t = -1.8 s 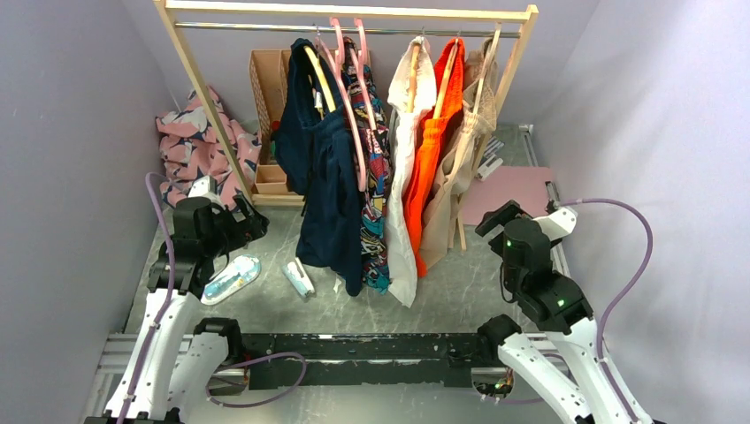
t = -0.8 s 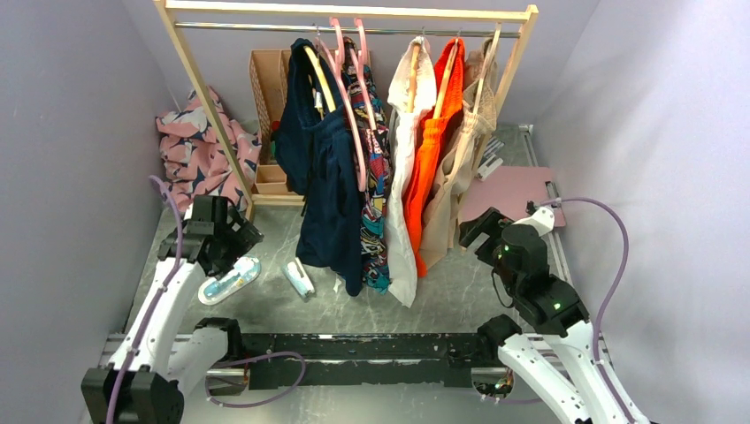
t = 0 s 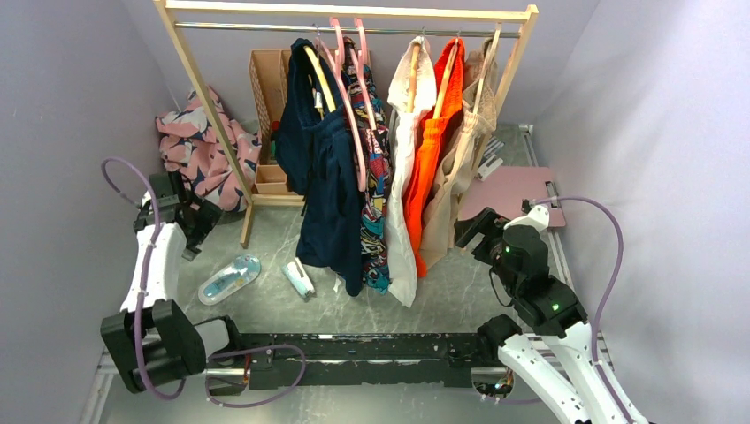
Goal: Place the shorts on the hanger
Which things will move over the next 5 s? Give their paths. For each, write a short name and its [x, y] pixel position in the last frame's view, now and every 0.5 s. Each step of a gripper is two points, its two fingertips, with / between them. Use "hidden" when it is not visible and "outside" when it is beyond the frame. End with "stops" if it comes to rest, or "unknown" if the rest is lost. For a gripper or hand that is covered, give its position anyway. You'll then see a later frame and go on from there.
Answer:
pink shark-print shorts: [206, 156] [206, 156] [206, 156] [202, 179] [208, 201] [247, 237] [295, 284] [298, 290] stops
robot's left gripper: [200, 248]/[219, 219] [201, 221]/[213, 194] [210, 205]/[212, 201] [188, 176]/[188, 175] [157, 128]/[157, 128] [199, 141]/[199, 141] [266, 225]/[266, 225] [276, 239]/[277, 239] [274, 239]/[274, 238] [268, 235]/[269, 235] [264, 232]/[265, 232]
robot's right gripper: [458, 222]/[484, 234] [457, 222]/[484, 233] [458, 222]/[485, 233] [460, 222]/[486, 234] [454, 221]/[480, 231] [452, 224]/[478, 228] [438, 256]/[458, 244] [441, 242]/[462, 234] [432, 198]/[455, 183] [393, 185]/[412, 158] [298, 294]/[314, 250]

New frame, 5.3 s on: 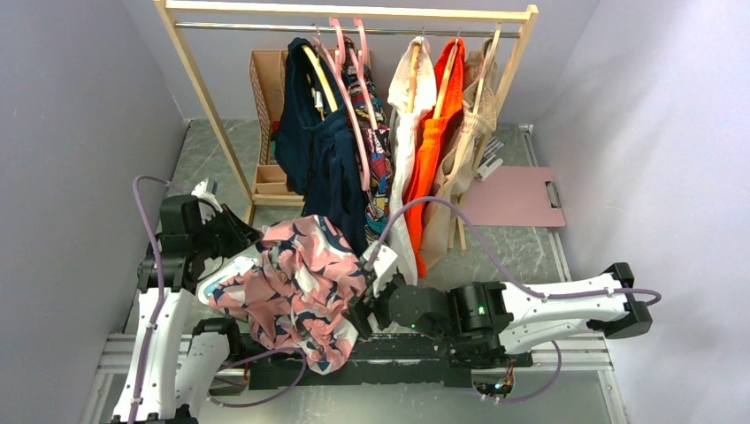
pink shark-print shorts: [298, 290] [298, 290] [294, 282] [294, 273] [308, 271] [316, 280] [319, 283] stops
robot's left gripper: [262, 234]/[262, 233] [266, 238]/[266, 238] [264, 229]/[264, 229] [248, 197]/[249, 197] [264, 186]/[265, 185] [291, 225]/[291, 225] [292, 227]/[293, 226] [289, 225]/[289, 225] [289, 213]/[290, 213] [288, 215]/[289, 215] [291, 220]/[291, 220]
robot's right gripper: [342, 310]/[365, 284] [354, 290]/[382, 278] [355, 280]/[355, 280] [358, 269]/[358, 269] [361, 242]/[361, 242] [388, 279]/[390, 277] [326, 307]/[346, 284] [335, 291]/[359, 273] [316, 297]/[337, 273] [344, 286]/[364, 270] [306, 326]/[321, 302]

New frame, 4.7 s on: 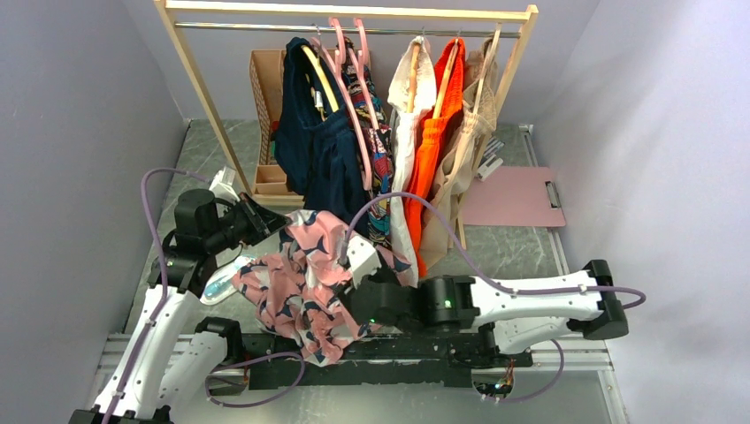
pink shark-print shorts: [319, 286] [320, 286] [320, 286] [323, 294] [327, 303] [329, 311] stops
robot's left gripper: [290, 219]/[290, 218] [290, 220]/[291, 219] [289, 221]/[290, 221] [271, 218]/[288, 209] [262, 251]/[284, 241] [282, 276]/[300, 265] [294, 267]/[315, 260] [294, 282]/[321, 276] [301, 312]/[332, 312] [318, 296]/[319, 296] [279, 258]/[280, 258]
robot's right gripper: [345, 296]/[365, 277] [302, 329]/[316, 310] [310, 317]/[324, 303] [321, 281]/[321, 281] [373, 280]/[373, 280] [381, 286]/[381, 286] [371, 283]/[371, 283] [386, 273]/[386, 273] [391, 276]/[391, 276] [386, 278]/[386, 278] [382, 281]/[384, 279]

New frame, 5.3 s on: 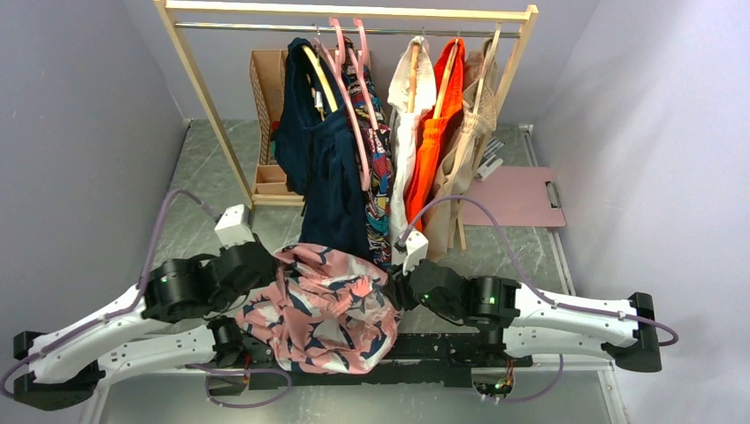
pink shark-print shorts: [325, 312] [319, 305] [313, 299] [314, 302] [316, 302] [316, 303] [315, 303] [315, 303] [310, 301] [303, 294] [301, 293]
robot's left gripper: [278, 259]/[279, 259] [286, 233]/[287, 233] [272, 218]/[272, 218] [253, 233]/[286, 221] [259, 239]/[286, 237] [299, 259]/[323, 267] [306, 269]/[338, 284] [309, 271]/[338, 290] [309, 269]/[310, 269] [285, 237]/[286, 237] [286, 235]/[287, 235]
robot's right gripper: [381, 287]/[391, 281] [374, 303]/[389, 289] [355, 296]/[372, 282] [357, 299]/[376, 284] [356, 302]/[372, 292] [372, 284]/[379, 281] [366, 291]/[381, 283] [372, 294]/[386, 282] [372, 297]/[386, 285] [335, 327]/[350, 307] [291, 327]/[315, 308]

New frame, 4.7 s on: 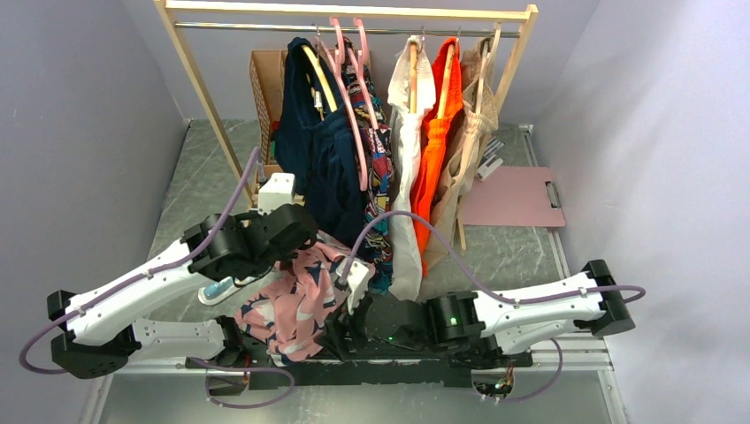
pink shark-print shorts: [301, 293] [301, 293] [318, 265] [339, 285] [345, 298] [346, 300] [346, 300] [344, 297] [346, 288] [350, 299] [350, 300]
robot's left gripper: [286, 236]/[287, 236] [287, 235]/[288, 235] [276, 204]/[276, 204] [293, 232]/[294, 232] [305, 261]/[306, 261] [309, 259]/[310, 259] [307, 256]/[308, 256] [307, 249]/[308, 249] [301, 227]/[302, 227] [298, 258]/[318, 259] [288, 268]/[320, 273]
robot's right gripper: [315, 336]/[332, 312] [298, 319]/[320, 306] [364, 249]/[364, 249] [413, 256]/[413, 256] [404, 258]/[414, 254] [384, 261]/[400, 248] [362, 287]/[378, 273] [378, 273]/[379, 272] [381, 241]/[381, 241] [392, 260]/[392, 260] [391, 260]/[391, 260]

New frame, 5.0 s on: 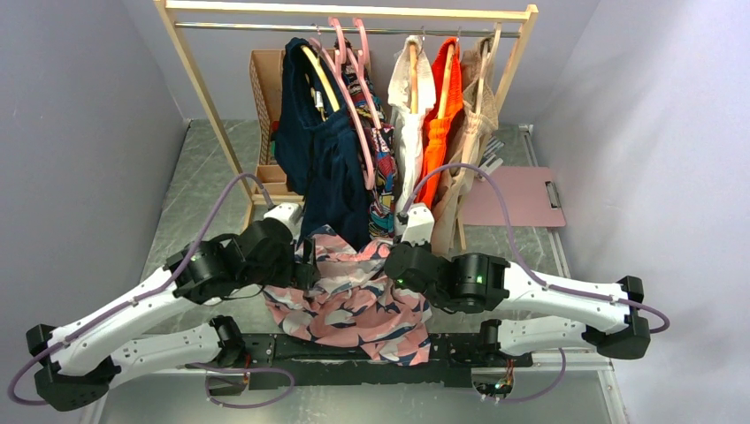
pink shark-print shorts: [350, 300] [350, 300] [350, 297] [346, 285] [309, 234] [312, 253] [275, 191] [311, 236] [309, 247] [334, 279] [341, 289]
robot's left gripper: [287, 268]/[320, 273] [289, 279]/[316, 290] [294, 282]/[303, 286] [282, 227]/[283, 227] [187, 179]/[187, 179] [221, 185]/[222, 185] [153, 138]/[153, 139] [180, 166]/[181, 167] [183, 178]/[183, 178] [260, 205]/[260, 206] [291, 244]/[292, 244]
robot's right gripper: [391, 260]/[391, 260] [391, 257]/[391, 257] [391, 256]/[391, 256] [373, 235]/[373, 235] [388, 168]/[388, 168] [397, 177]/[397, 177] [445, 138]/[445, 138] [395, 173]/[395, 173] [418, 176]/[418, 176] [395, 227]/[395, 227] [403, 248]/[403, 248]

